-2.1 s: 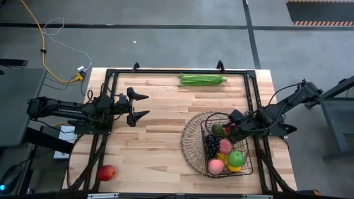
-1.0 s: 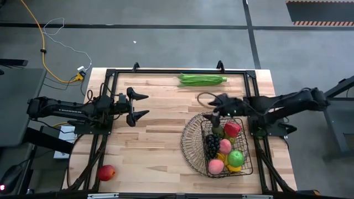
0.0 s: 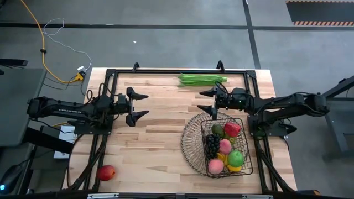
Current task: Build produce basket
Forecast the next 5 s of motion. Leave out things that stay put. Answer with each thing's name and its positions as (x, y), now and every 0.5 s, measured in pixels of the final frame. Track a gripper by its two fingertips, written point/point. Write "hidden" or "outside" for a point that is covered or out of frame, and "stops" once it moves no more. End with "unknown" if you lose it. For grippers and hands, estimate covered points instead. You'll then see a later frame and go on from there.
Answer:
green corn cob in husk: (201, 81) (201, 81) (201, 81) (201, 81) (201, 81) (202, 79) (204, 79) (200, 86) (197, 94) (198, 97) (198, 98)
robot's right gripper: (197, 105)/(199, 94) (205, 86)/(215, 80) (213, 86)/(222, 77) (210, 85)/(219, 77) (211, 84)/(219, 75) (215, 85)/(220, 79) (220, 87)/(220, 87) (214, 94)/(214, 94) (211, 94)/(211, 94) (210, 99)/(210, 99) (204, 105)/(208, 100)

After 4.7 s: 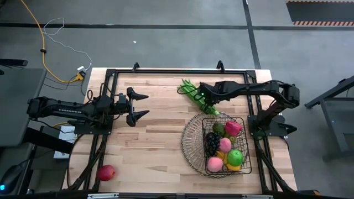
green corn cob in husk: (198, 98) (198, 97) (198, 97) (198, 98) (198, 98) (198, 97) (189, 92) (180, 87) (178, 86) (178, 86) (181, 86)
robot's left gripper: (149, 97)/(149, 111) (149, 97)/(149, 110) (149, 97)/(149, 110) (149, 97)/(149, 110) (149, 97)/(149, 110) (149, 97)/(149, 110) (148, 96)/(149, 110) (148, 93)/(150, 106) (152, 94)/(155, 107) (152, 93)/(156, 105) (154, 96)/(156, 109)
robot's right gripper: (208, 101)/(208, 100) (203, 106)/(209, 98) (202, 107)/(210, 98) (202, 112)/(209, 103) (200, 109)/(207, 101) (200, 105)/(206, 100) (197, 102)/(199, 99) (181, 95)/(183, 92) stops

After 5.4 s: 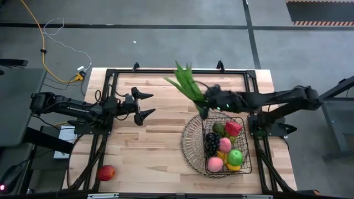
green corn cob in husk: (192, 90) (218, 109) (230, 122) (237, 133) (236, 135) (234, 137) (234, 138) (236, 139) stops
robot's right gripper: (192, 100)/(195, 96) (221, 121)/(225, 119) (232, 131)/(237, 130) (239, 141)/(245, 140) (238, 144)/(243, 143) (236, 145)/(242, 144) (234, 147)/(246, 143) (225, 140)/(236, 134) (201, 121)/(207, 111) (183, 111)/(187, 101) (181, 107)/(182, 96)

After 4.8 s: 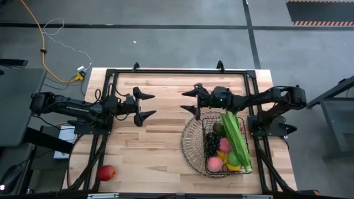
robot's left gripper: (155, 97)/(156, 111) (155, 97)/(156, 111) (155, 97)/(156, 111) (160, 107)/(158, 121) (139, 139)/(138, 153) (118, 162)/(117, 176) (109, 164)/(108, 178) (107, 163)/(105, 178) (108, 163)/(107, 176) (131, 149)/(130, 160) (167, 111)/(166, 123)

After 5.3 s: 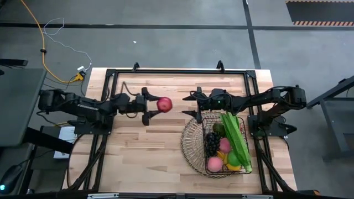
red apple: (164, 104) (162, 106) (162, 108) (162, 107) (165, 108) (185, 120) (205, 127) (211, 127) stops
robot's left gripper: (163, 100)/(164, 111) (160, 101)/(160, 111) (161, 102)/(160, 113) (161, 102)/(160, 113) (162, 101)/(161, 111) (182, 116)/(180, 126) (206, 122)/(205, 133) (209, 119)/(208, 134) (199, 113)/(199, 128) (158, 98)/(159, 113) (151, 100)/(151, 115)
robot's right gripper: (182, 111)/(182, 100) (182, 110)/(182, 99) (182, 110)/(182, 99) (182, 110)/(182, 99) (180, 108)/(181, 96) (186, 99)/(190, 86) (189, 98)/(194, 86) (189, 98)/(194, 86) (191, 98)/(196, 86) (193, 105)/(197, 93) (193, 107)/(195, 95)

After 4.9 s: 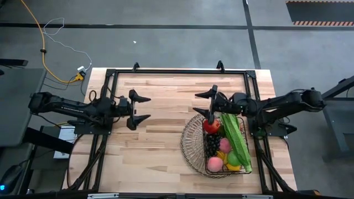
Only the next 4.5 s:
robot's left gripper: (151, 100)/(151, 115) (146, 93)/(149, 106) (141, 98)/(141, 100) (143, 108)/(143, 108) (139, 111)/(139, 111) stops
robot's right gripper: (193, 108)/(195, 95) (193, 106)/(195, 94) (193, 106)/(195, 94) (193, 106)/(195, 95) (193, 108)/(195, 97) (206, 102)/(207, 97) (222, 107)/(222, 106) (227, 107)/(226, 106) (226, 108)/(226, 108) (221, 115)/(221, 114)

